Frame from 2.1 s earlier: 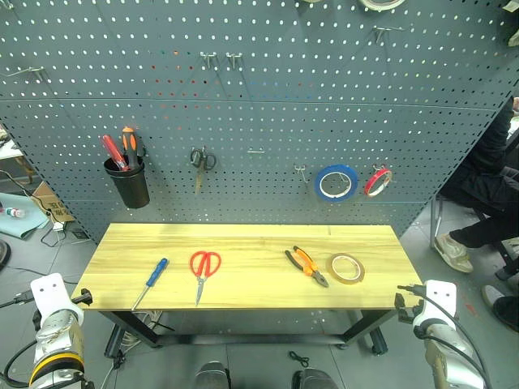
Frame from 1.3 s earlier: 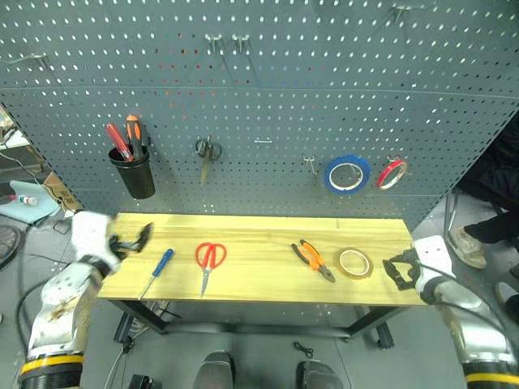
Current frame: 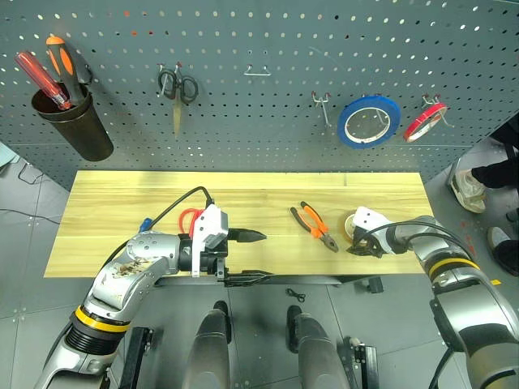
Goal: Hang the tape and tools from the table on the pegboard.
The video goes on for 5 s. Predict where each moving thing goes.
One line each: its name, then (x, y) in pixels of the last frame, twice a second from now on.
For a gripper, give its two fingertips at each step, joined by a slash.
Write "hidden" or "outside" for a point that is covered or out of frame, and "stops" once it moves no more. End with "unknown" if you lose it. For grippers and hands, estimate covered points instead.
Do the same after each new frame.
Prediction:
yellow tape roll: (360, 228) (367, 231) (340, 156) (324, 130) (321, 133) (323, 134) (325, 134) (329, 136) (332, 141) (334, 139) (345, 138)
orange-handled pliers: (315, 226) (319, 227) (314, 226) (315, 227) (314, 226) (318, 228) (319, 228) (304, 171) (268, 28) (288, 24) (292, 42)
red-handled scissors: (195, 233) (199, 234) (195, 234) (197, 233) (197, 232) (200, 231) (201, 231) (204, 230) (208, 230) stops
blue-handled screwdriver: (135, 245) (139, 244) (136, 246) (138, 244) (138, 244) (142, 242) (143, 242) (145, 240) (150, 237) stops
left gripper: (273, 274)/(267, 237) (271, 241)/(258, 211) (240, 173)/(228, 163) (229, 184)/(217, 175) (227, 245)/(214, 226) (228, 255)/(214, 234) (230, 254)/(217, 231) (221, 206)/(208, 191) (197, 92)/(187, 94) (197, 83)/(187, 87) (203, 85)/(193, 88)
right gripper: (346, 250)/(355, 232) (362, 249)/(367, 241) (325, 183)/(335, 176) (305, 184)/(318, 172) (298, 227)/(317, 206) (305, 235)/(319, 211) (308, 235)/(318, 212) (289, 169)/(309, 152) (242, 10)/(285, 0) (264, 12)/(308, 0) (272, 47)/(313, 26)

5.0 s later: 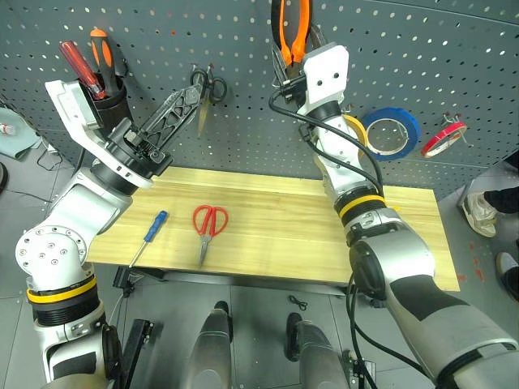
yellow tape roll: (345, 138) (348, 139) (372, 146) (371, 143) (357, 136) (344, 129) (336, 123) (336, 121) (336, 122) (332, 121) (331, 124)
orange-handled pliers: (292, 42) (286, 63) (319, 66) (320, 63) (305, 55) (290, 47) (271, 43) (270, 41) (273, 41) (271, 41) (271, 45)
red-handled scissors: (208, 230) (209, 229) (221, 226) (223, 224) (215, 224) (208, 224) (200, 224) (199, 224) (199, 223) (200, 223) (198, 200)
blue-handled screwdriver: (150, 237) (152, 236) (162, 230) (164, 229) (156, 230) (149, 231) (139, 234) (137, 234) (139, 233) (138, 234) (136, 237)
left gripper: (203, 85)/(193, 88) (211, 89)/(200, 92) (230, 151)/(204, 147) (231, 187)/(199, 181) (233, 212)/(197, 207) (235, 237)/(195, 233) (217, 229)/(181, 227) (208, 229)/(181, 228) (203, 232)/(188, 230) (201, 232)/(193, 231) (201, 213)/(190, 211)
right gripper: (272, 47)/(313, 26) (272, 80)/(313, 56) (289, 135)/(320, 108) (296, 168)/(322, 137) (299, 198)/(317, 166) (301, 229)/(311, 194) (294, 223)/(305, 189) (287, 220)/(299, 186) (286, 219)/(297, 185) (287, 217)/(298, 184) (282, 195)/(296, 159)

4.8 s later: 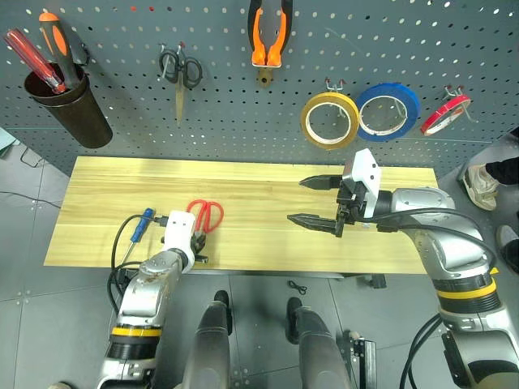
yellow tape roll: (329, 121) (334, 130) (337, 139) (336, 143) (333, 146) (336, 135) (349, 116) (347, 115) (346, 125) (339, 145) (331, 166)
orange-handled pliers: (268, 41) (276, 52) (283, 63) (279, 73) (276, 78) (281, 60) (288, 31) (283, 29) (284, 44) (285, 75) (285, 107)
red-handled scissors: (203, 226) (192, 161) (182, 100) (203, 122) (195, 117) (200, 101) (198, 75) (192, 74) (194, 83) (205, 108) (217, 133)
blue-handled screwdriver: (136, 235) (136, 240) (139, 243) (139, 247) (139, 250) (148, 237) (144, 223) (152, 226) (155, 194) (137, 132) (118, 69)
left gripper: (204, 235)/(195, 234) (196, 180)/(182, 175) (189, 128)/(170, 119) (207, 144)/(191, 138) (216, 161)/(172, 158) (165, 216)/(128, 206) (167, 221)/(136, 211) (168, 219)/(151, 212) (165, 177)/(153, 173) (142, 103)/(129, 101) (118, 30)/(105, 29)
right gripper: (287, 216)/(298, 183) (274, 162)/(292, 122) (260, 109)/(284, 65) (268, 119)/(293, 79) (269, 134)/(292, 89) (243, 207)/(259, 173) (250, 219)/(265, 184) (254, 210)/(271, 176) (256, 181)/(276, 148) (258, 137)/(283, 105) (260, 92)/(289, 63)

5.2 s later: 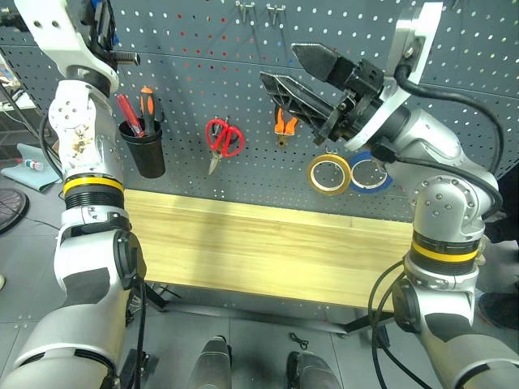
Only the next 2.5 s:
yellow tape roll: (328, 174) (338, 154) (344, 146) (346, 143) stops
orange-handled pliers: (285, 120) (294, 86) (299, 70) stops
red-handled scissors: (221, 143) (219, 115) (219, 104) stops
blue-handled screwdriver: (111, 45) (127, 49) (134, 54) stops
left gripper: (109, 0)/(96, 0) (132, 30)/(117, 29) (140, 44)/(117, 44) (141, 52)/(103, 54) (187, 112)/(145, 100) (257, 198)/(230, 175)
right gripper: (260, 74)/(292, 46) (266, 99)/(297, 64) (275, 83)/(311, 48) (270, 89)/(304, 61) (258, 143)/(284, 120) (275, 196)/(300, 170)

